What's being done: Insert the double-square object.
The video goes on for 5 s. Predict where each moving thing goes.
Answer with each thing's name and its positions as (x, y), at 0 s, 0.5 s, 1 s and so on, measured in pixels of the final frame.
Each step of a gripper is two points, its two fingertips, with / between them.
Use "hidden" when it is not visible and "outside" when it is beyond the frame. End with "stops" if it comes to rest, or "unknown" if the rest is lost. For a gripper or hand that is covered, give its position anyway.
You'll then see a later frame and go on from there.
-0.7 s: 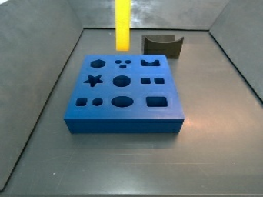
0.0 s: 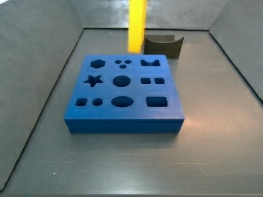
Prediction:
yellow double-square peg: (138, 2) (139, 2) (141, 1) (149, 4) (157, 6) (165, 15) (169, 26) (167, 37) (162, 44) (159, 47) (163, 53)
robot gripper: outside outside outside outside outside (169, 4)/(168, 0) (173, 12)/(171, 8) (171, 26)/(170, 21) (166, 33)/(164, 27) (162, 37)/(161, 31) (166, 43)/(165, 37)

